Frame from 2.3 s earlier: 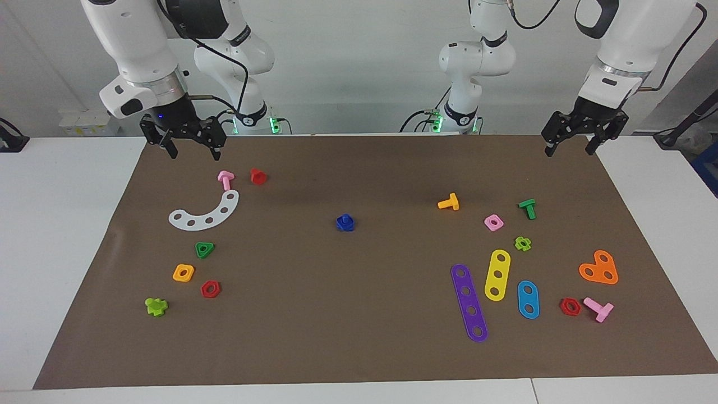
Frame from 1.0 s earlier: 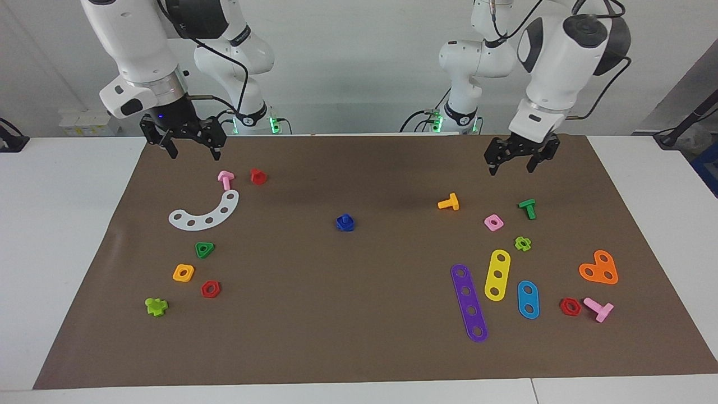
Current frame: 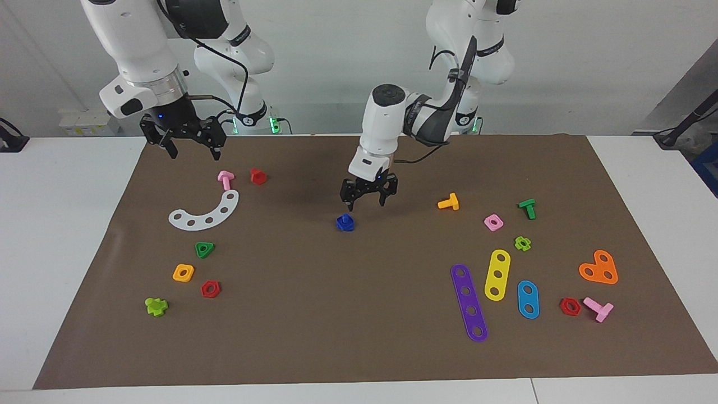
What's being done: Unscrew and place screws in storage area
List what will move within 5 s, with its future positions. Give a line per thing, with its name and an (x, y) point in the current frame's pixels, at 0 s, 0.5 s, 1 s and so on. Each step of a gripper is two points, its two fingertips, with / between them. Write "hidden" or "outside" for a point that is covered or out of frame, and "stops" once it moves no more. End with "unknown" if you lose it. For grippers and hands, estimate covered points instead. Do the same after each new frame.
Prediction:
blue square nut: (344, 222) (344, 222) (344, 222) (346, 222) (350, 221) (353, 215) (363, 215) (414, 235) (449, 239) stops
robot's left gripper: (351, 209)/(380, 205) (333, 220)/(361, 217) (333, 223)/(360, 220) (335, 225)/(358, 222) (340, 226)/(354, 224) (340, 223)/(354, 221) (369, 230)/(383, 223) (413, 245)/(428, 242) (445, 242)/(460, 244) (446, 235)/(470, 239) (480, 213)/(512, 217)
robot's right gripper: (176, 155)/(216, 157) (176, 155)/(216, 157) (176, 155)/(216, 157) (176, 155)/(216, 157) (176, 155)/(216, 157) (176, 155)/(216, 157) (176, 155)/(216, 157) (176, 155)/(216, 157) (176, 155)/(216, 157) (181, 155)/(220, 157) (258, 177)/(293, 180)

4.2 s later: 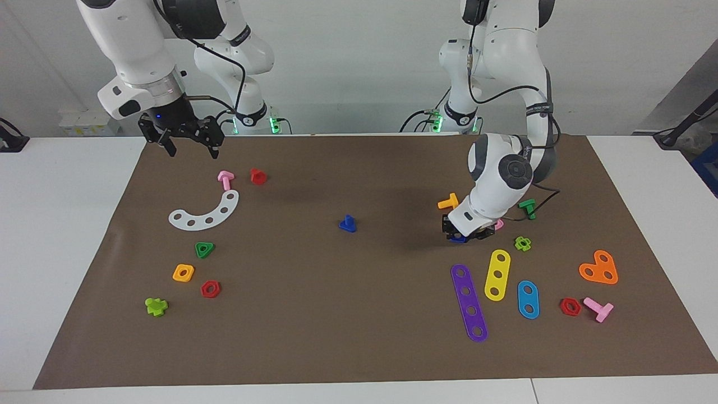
blue triangular-head screw: (348, 224) (348, 224) (348, 224) (348, 224) (348, 224) (346, 224) (329, 226) (274, 233) (245, 237) (242, 243) (241, 244)
robot's left gripper: (449, 237)/(464, 240) (448, 234)/(478, 240) (497, 192)/(529, 196) (532, 153)/(567, 154) (540, 146)/(575, 145) (539, 145)/(574, 144) (565, 135)/(603, 133) (554, 136)/(590, 134) stops
robot's right gripper: (175, 153)/(214, 156) (200, 163)/(238, 165) (287, 185)/(320, 187) (321, 210)/(351, 209) (334, 215)/(357, 214) (342, 217)/(348, 217) (325, 217)/(331, 217) (262, 226)/(269, 226) (236, 229)/(243, 229) (235, 236)/(242, 235) (210, 234)/(242, 232)

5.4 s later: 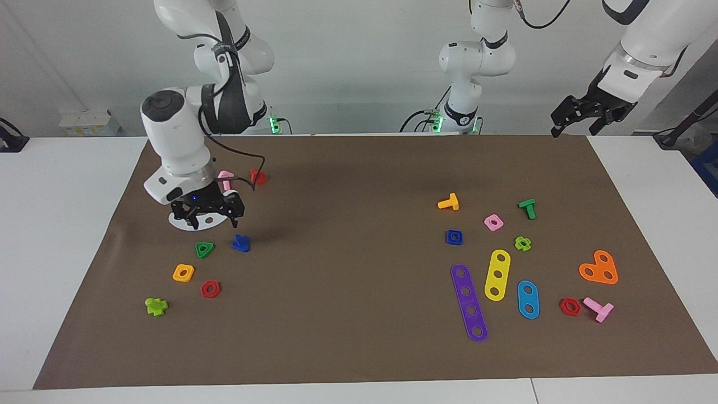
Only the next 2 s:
robot's right gripper: (176, 201)/(215, 201) (158, 165)/(201, 165) (161, 161)/(203, 162) (165, 155)/(206, 157) (167, 156)/(208, 158)

